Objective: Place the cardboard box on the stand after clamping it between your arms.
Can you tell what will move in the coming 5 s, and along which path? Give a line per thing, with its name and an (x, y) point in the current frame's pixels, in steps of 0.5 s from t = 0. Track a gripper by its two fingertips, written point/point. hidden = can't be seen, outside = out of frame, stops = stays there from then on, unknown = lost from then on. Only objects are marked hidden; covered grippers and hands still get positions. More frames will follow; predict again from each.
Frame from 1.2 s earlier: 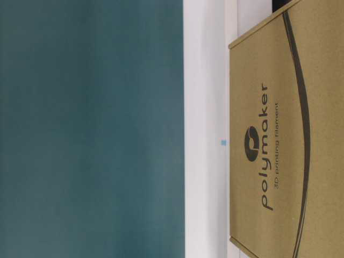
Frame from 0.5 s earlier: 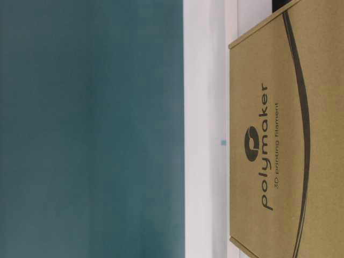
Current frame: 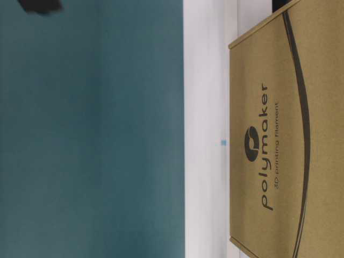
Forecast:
brown Polymaker cardboard box: (305, 141) (305, 141) (305, 143) (294, 147) (215, 142) (163, 143) (168, 140) (179, 138) (187, 136) (186, 134) (185, 133)
left black gripper: outside outside outside outside outside outside outside (167, 236)/(169, 239) (175, 219)/(176, 223) (181, 219)/(182, 223) (189, 226)/(190, 231)
right black gripper: outside (304, 3)/(305, 0) (309, 22)/(311, 17) (300, 23)/(302, 17) (191, 23)/(194, 17) (149, 25)/(151, 19) (163, 25)/(165, 19) (177, 31)/(178, 26) (181, 43)/(182, 39) (185, 44)/(186, 40) (188, 33)/(190, 28)

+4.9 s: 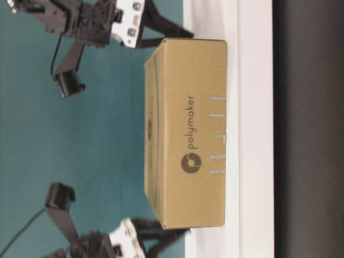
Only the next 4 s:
right black gripper: (192, 39)/(194, 35) (169, 4)/(171, 0) outside outside outside outside outside outside outside

